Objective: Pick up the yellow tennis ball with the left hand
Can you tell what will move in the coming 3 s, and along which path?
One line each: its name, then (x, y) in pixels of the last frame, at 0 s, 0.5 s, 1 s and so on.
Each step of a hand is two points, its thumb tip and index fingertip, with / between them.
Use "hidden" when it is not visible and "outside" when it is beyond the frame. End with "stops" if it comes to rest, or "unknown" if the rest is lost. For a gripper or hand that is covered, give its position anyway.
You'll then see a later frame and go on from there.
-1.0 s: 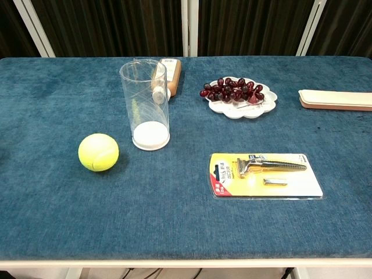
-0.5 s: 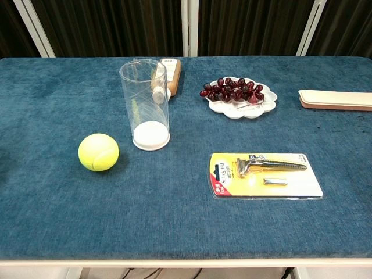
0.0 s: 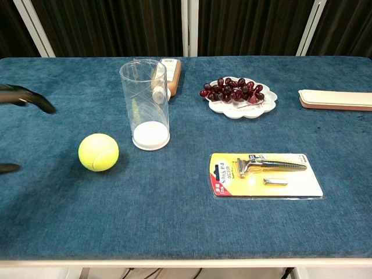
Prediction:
yellow tennis ball: (98, 152) (105, 151) (112, 150) (108, 140) (97, 97) (99, 27) (148, 49)
left robot hand: (19, 167)/(55, 111) (83, 181)/(110, 133) (103, 175)/(124, 133) (106, 158)/(120, 124) (97, 116)/(109, 80) (102, 45)/(111, 8) (149, 66)/(158, 28)

